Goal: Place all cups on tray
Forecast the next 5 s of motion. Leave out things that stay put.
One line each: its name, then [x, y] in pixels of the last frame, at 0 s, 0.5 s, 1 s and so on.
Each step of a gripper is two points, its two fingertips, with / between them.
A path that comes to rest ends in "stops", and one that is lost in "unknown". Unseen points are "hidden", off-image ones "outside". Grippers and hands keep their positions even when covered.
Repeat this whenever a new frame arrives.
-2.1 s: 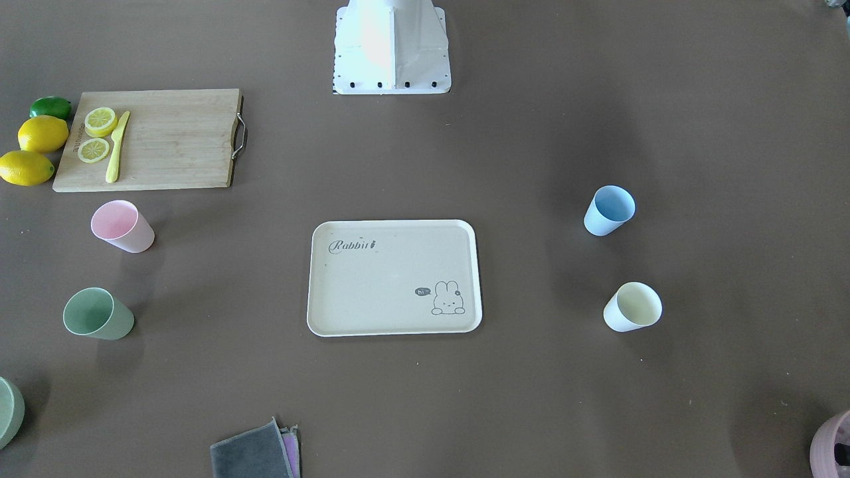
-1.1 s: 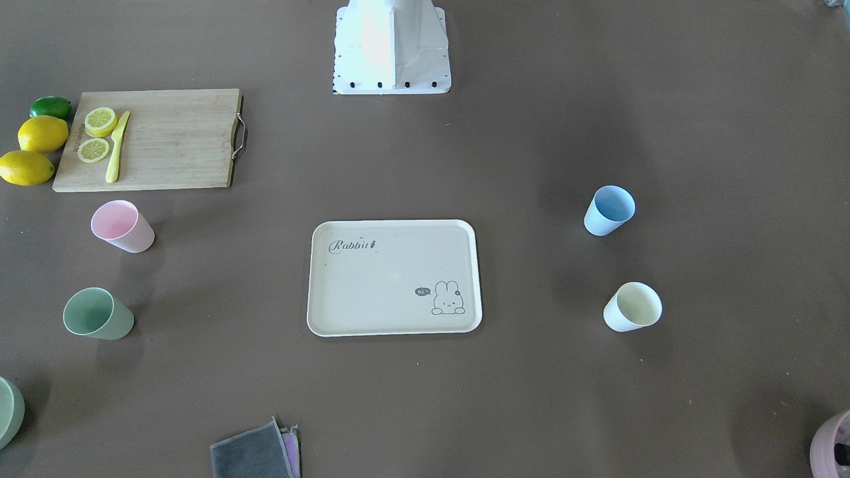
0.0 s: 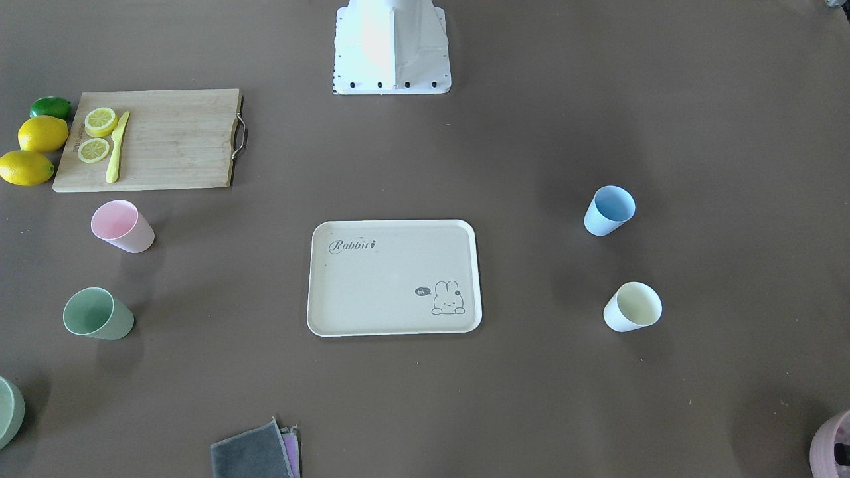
cream cup: [632, 307] [632, 307] [632, 307] [626, 306] [620, 305] [613, 304] [543, 297] [474, 291] [444, 289] stops
robot's left gripper: outside outside/[811, 232] [750, 291]/[700, 273] [692, 311]/[647, 297] [666, 313]/[645, 307] [634, 312]/[633, 312] [539, 293]/[537, 293] [468, 289]/[466, 289] [467, 292]/[466, 292] [483, 292]/[456, 288] [557, 292]/[502, 280]
robot's right gripper: outside outside outside [21, 251]/outside [25, 251]/outside [25, 249]/outside [25, 249]/outside [25, 249]/outside [26, 249]/outside [28, 245]/outside [59, 227]/[5, 221]

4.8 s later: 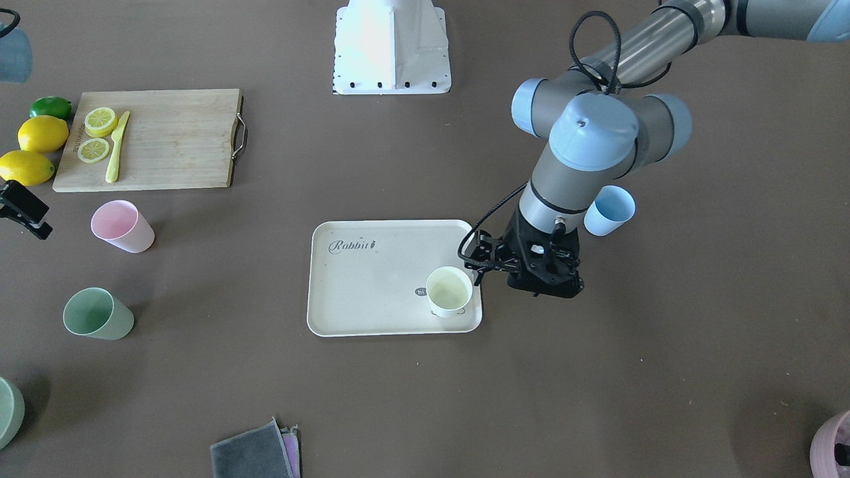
pink cup: [122, 226] [122, 226] [124, 226] [129, 227] [180, 233] [262, 236] [327, 239] [328, 243] stops
robot's left gripper: [530, 293]/[477, 283] [578, 290]/[523, 277] [580, 289]/[525, 276] [579, 289]/[524, 275] [579, 289]/[524, 275] [580, 289]/[525, 275] [582, 289]/[527, 275] [584, 288]/[529, 275] [628, 265]/[575, 252] [686, 219]/[635, 205] [689, 222]/[642, 209]
robot's right gripper: [44, 234]/outside [87, 221]/[34, 216] [104, 223]/[64, 220] [101, 224]/[100, 224] [148, 232]/[147, 232] [256, 228]/[255, 227] [308, 230]/[306, 229] [324, 233]/[289, 225] [259, 255]/[207, 243] [100, 272]/[37, 267] [35, 268]/outside

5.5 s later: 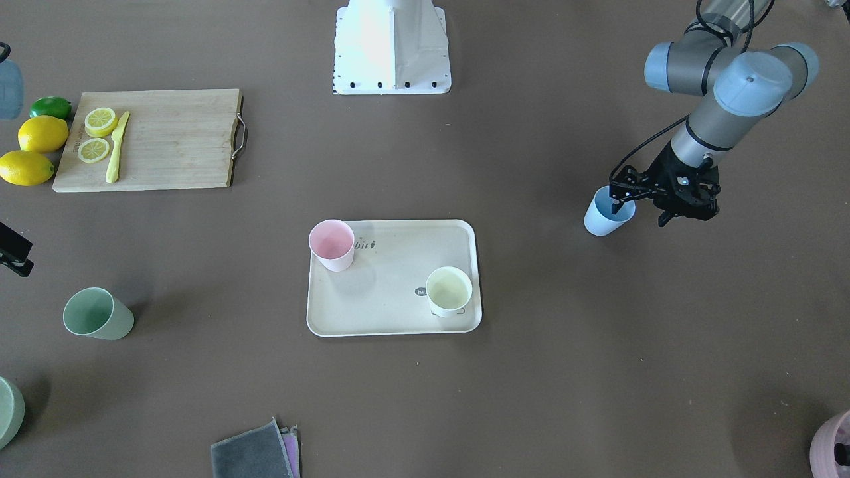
blue cup: [610, 210] [569, 212] [529, 214] [489, 216] [470, 225] [453, 234] [444, 239] stops
green cup: [98, 313] [98, 313] [98, 313] [98, 313] [98, 313] [98, 313] [97, 313] [95, 311] [100, 316] [183, 311] [267, 305]
robot's left gripper: [662, 224]/[618, 212] [629, 219]/[616, 215] [584, 222]/[583, 222] [514, 225]/[513, 225] [466, 238]/[464, 238] [464, 245]/[456, 243] [542, 257]/[491, 242] [611, 273]/[554, 255] [616, 274]/[559, 256] stops
robot's right gripper: [26, 270]/outside [22, 287]/outside [18, 299]/outside [19, 306]/outside [25, 307]/outside [27, 307]/outside [62, 310]/[4, 309] [82, 311]/[38, 308] [77, 315]/[72, 314] [148, 325]/[146, 325] [268, 306]/[266, 305]

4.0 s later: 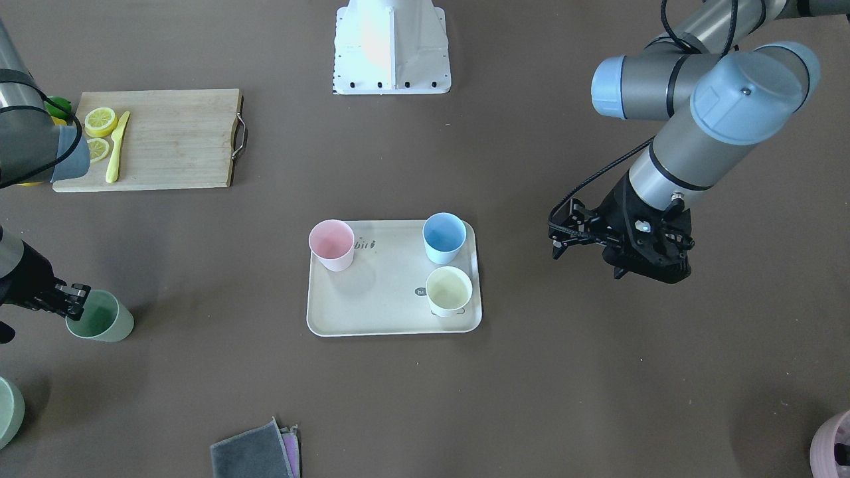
green cup: [100, 316] [184, 311] [268, 305] [315, 300] [324, 295] stops
robot's left gripper: [616, 274]/[559, 256] [617, 275]/[560, 257] [617, 276]/[560, 258] [616, 276]/[560, 258] [616, 277]/[559, 259] [647, 282]/[588, 264] [787, 288]/[720, 269] outside outside outside outside
robot's right gripper: [77, 315]/[73, 314] [150, 325]/[147, 325] [268, 305]/[267, 305] [301, 290]/[299, 290] [308, 293]/[297, 290] [242, 322]/[192, 311] [13, 312]/outside outside outside outside outside

